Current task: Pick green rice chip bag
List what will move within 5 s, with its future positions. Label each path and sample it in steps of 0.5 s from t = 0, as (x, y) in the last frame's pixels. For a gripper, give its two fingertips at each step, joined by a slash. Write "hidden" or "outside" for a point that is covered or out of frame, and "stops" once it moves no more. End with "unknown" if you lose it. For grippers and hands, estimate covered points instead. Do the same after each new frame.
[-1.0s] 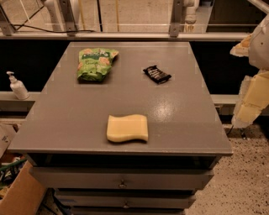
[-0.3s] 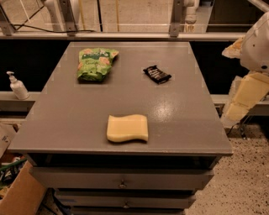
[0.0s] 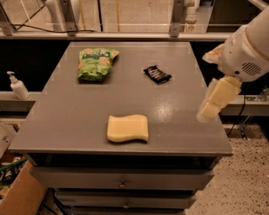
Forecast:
green rice chip bag: (96, 64) (96, 64) (96, 64) (96, 64) (96, 64) (96, 64) (96, 64) (96, 64) (96, 64) (94, 65) (90, 65)
robot gripper with tan fingers: (200, 119)/(203, 58) (173, 109)/(183, 55) (144, 98)/(161, 49) (134, 98)/(153, 50) (125, 98)/(145, 50) (117, 96)/(139, 50) (109, 92)/(133, 50) (100, 89)/(126, 51) (91, 85)/(117, 49) (84, 82)/(108, 51) (81, 77)/(98, 57)

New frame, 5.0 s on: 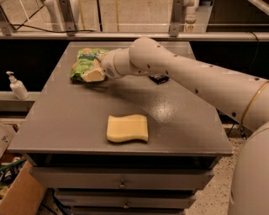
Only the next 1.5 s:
green rice chip bag: (90, 65) (91, 64) (92, 60) (100, 45)
robot gripper with tan fingers: (81, 77)/(98, 57) (82, 74)/(96, 58) (86, 67)/(95, 56) (95, 51)/(103, 41)

